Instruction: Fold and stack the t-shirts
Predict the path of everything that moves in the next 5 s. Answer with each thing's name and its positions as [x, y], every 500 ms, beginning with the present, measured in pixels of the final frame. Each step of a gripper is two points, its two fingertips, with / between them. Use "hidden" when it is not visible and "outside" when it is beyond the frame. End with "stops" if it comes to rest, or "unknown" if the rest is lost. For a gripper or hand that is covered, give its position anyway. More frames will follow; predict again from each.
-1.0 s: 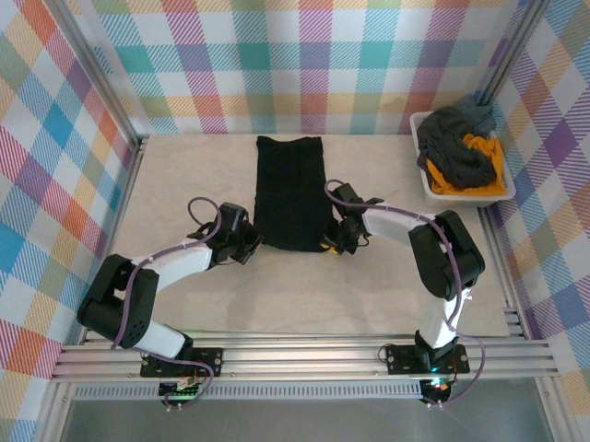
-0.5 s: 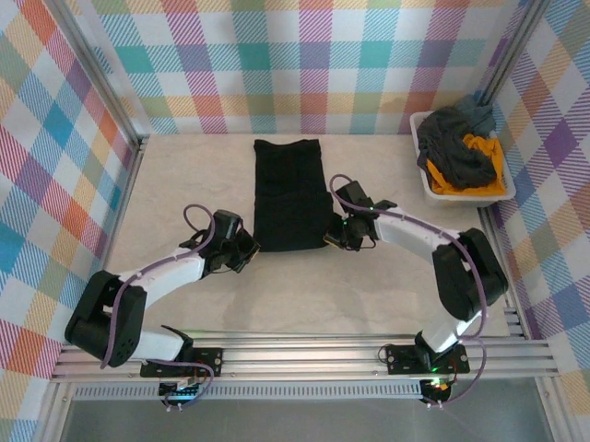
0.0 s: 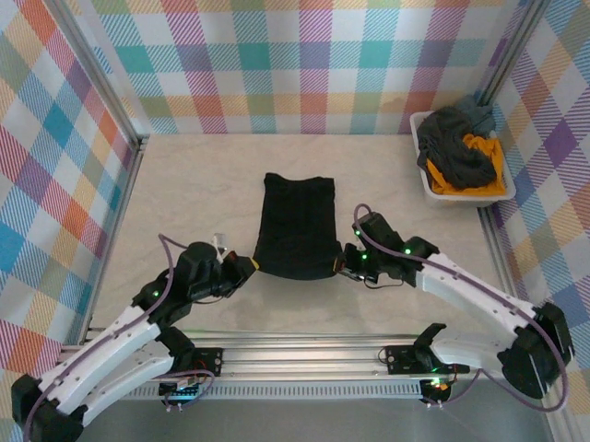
black t-shirt: [298, 229] [294, 236] [295, 230] [295, 225] [292, 219] [244, 197] [190, 169] [175, 158] stops
robot's left gripper: [257, 266]/[257, 266] [254, 247]/[254, 246] [249, 194]/[257, 181] [285, 264]/[297, 244] [298, 254]/[299, 241] [260, 221]/[260, 220] [182, 185]/[182, 184] [177, 179]/[178, 176] [148, 191]/[159, 161] [157, 247]/[182, 226] [173, 230]/[203, 220]
robot's right gripper: [337, 269]/[337, 269] [330, 251]/[330, 251] [320, 178]/[329, 187] [331, 219]/[345, 229] [336, 228]/[349, 237] [335, 230]/[349, 240] [328, 228]/[342, 237] [325, 224]/[339, 232] [353, 202]/[381, 215] [389, 225]/[421, 229] [389, 215]/[419, 216]

